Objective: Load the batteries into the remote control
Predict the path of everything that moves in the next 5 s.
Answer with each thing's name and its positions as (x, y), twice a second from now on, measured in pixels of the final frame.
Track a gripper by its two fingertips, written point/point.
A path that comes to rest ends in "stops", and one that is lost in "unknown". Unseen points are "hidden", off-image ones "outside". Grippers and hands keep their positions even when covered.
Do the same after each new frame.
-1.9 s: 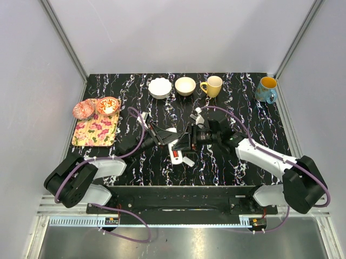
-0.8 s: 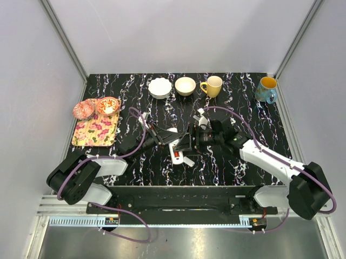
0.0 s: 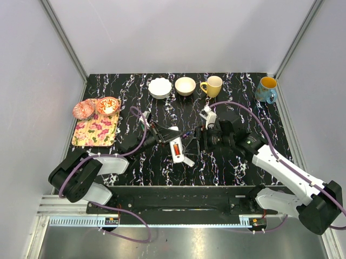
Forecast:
right gripper: (184, 152)/(184, 141) (184, 141)/(184, 138) (179, 151)/(178, 145) (178, 153)/(178, 146) (177, 154)/(177, 146) (175, 154)/(176, 147) (175, 154)/(176, 147) (176, 153)/(177, 147) (177, 153)/(178, 148) stops

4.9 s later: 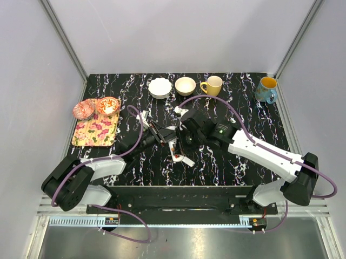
white remote control: (175, 144) (175, 144) (174, 146) (174, 147) (174, 146) (176, 147) stops
left gripper: (178, 133)/(176, 136) (178, 133)/(176, 137) (177, 134)/(175, 138) (176, 135)/(174, 139) (177, 135)/(175, 139) (179, 136)/(177, 140) (181, 138)/(178, 142) (181, 139)/(178, 143) (180, 140)/(177, 143) stops

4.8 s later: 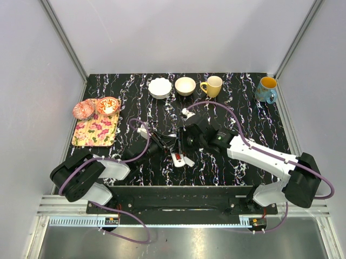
white remote control: (176, 151) (176, 148) (175, 147) (174, 146) (175, 145) stops
left gripper: (178, 139)/(176, 142) (177, 137)/(175, 141) (177, 135)/(175, 139) (177, 134)/(175, 138) (178, 133)/(176, 136) (181, 131)/(178, 135) stops
right gripper: (171, 152)/(174, 149) (170, 150)/(172, 148) (171, 148)/(174, 146) (178, 145)/(180, 142) (181, 146)/(184, 141) (179, 153)/(184, 143) (177, 155)/(184, 144) (176, 156)/(184, 144) stops

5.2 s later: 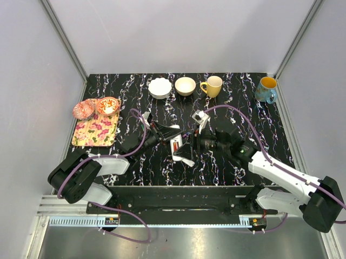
left gripper: (183, 131)/(180, 134) (184, 130)/(181, 133) (184, 130)/(181, 133) (183, 129)/(180, 132) (183, 129)/(180, 133) (183, 132)/(179, 136) (183, 136)/(179, 139) (181, 137)/(177, 140) (178, 137)/(175, 140) stops
right gripper: (174, 154)/(182, 143) (173, 153)/(181, 143) (173, 152)/(179, 144) (173, 151)/(178, 144) (172, 151)/(177, 146) (172, 154)/(176, 148) (171, 156)/(176, 150) (171, 157)/(175, 150) (171, 154)/(175, 149) (171, 149)/(174, 146) (170, 146)/(173, 145)

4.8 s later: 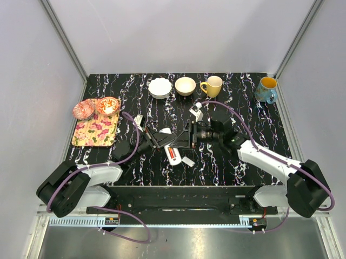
white remote control: (171, 146) (171, 147) (171, 147) (170, 147) (162, 144) (152, 149) (150, 151) stops
left gripper: (177, 137)/(174, 139) (177, 137)/(174, 140) (177, 137)/(173, 140) (176, 137)/(173, 139) (166, 134)/(163, 137) (157, 139)/(153, 143) (155, 142)/(151, 145) stops
right gripper: (170, 146)/(173, 145) (169, 147)/(172, 145) (168, 147)/(172, 145) (170, 147)/(173, 144) (180, 142)/(183, 139) (193, 143)/(193, 135) (191, 140)/(189, 134) (189, 137)/(185, 132) (189, 136)/(184, 132) (197, 140)/(192, 136) (204, 145)/(199, 144)

